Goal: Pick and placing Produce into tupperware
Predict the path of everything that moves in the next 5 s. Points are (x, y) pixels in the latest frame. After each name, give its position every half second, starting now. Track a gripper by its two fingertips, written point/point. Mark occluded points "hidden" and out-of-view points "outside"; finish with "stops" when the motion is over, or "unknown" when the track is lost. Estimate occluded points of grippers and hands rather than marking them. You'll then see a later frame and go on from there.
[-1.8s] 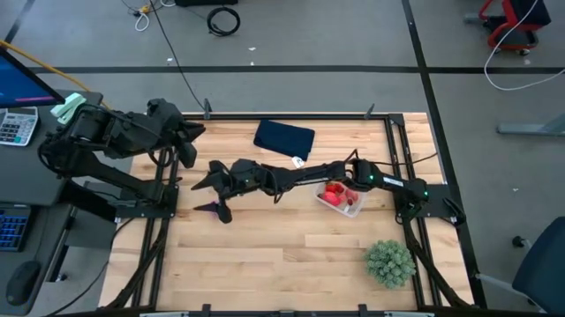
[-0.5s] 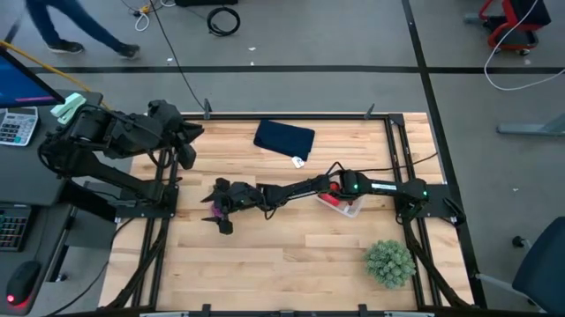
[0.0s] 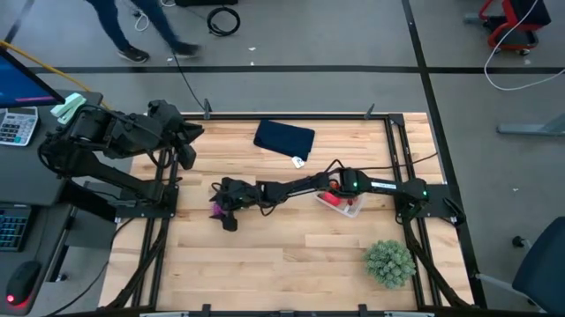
purple toy onion: (219, 210) (220, 209) hidden hidden hidden hidden hidden (350, 197) (349, 200) (348, 203) (349, 205)
robot's left gripper: (201, 126)/(204, 130) (201, 126)/(204, 130) (201, 127)/(203, 130) (200, 127)/(202, 130) (199, 128)/(202, 131) (195, 130)/(198, 133) (195, 130)/(198, 133) (195, 130)/(198, 133) (195, 130)/(198, 133) (195, 130)/(198, 133) (222, 154)/(224, 156)
robot's right gripper: (208, 217)/(209, 200) (211, 216)/(213, 200) (213, 215)/(214, 202) (236, 213)/(236, 199) (293, 203)/(290, 187) (323, 168)/(327, 150) (351, 177)/(358, 163) (347, 197)/(352, 184) (345, 207)/(350, 192) (344, 202)/(349, 185) (335, 190)/(338, 170)

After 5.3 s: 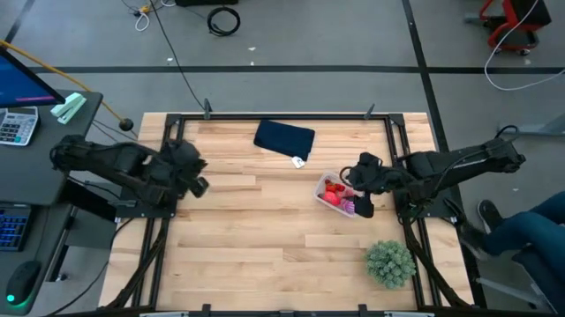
robot's left gripper: (206, 161)/(208, 164) (200, 155)/(202, 157) (197, 160)/(199, 162) (209, 171)/(210, 174) (215, 178)/(215, 181) (218, 193)/(218, 197) (221, 190)/(221, 194) (223, 184)/(223, 187) stops
robot's right gripper: (342, 198)/(345, 179) (339, 196)/(343, 179) (340, 208)/(340, 191) (352, 201)/(349, 183) (349, 203)/(346, 184) (349, 203)/(346, 185) (348, 199)/(346, 181) (348, 198)/(346, 180) (348, 201)/(344, 183) (347, 203)/(343, 186) (346, 207)/(343, 190)

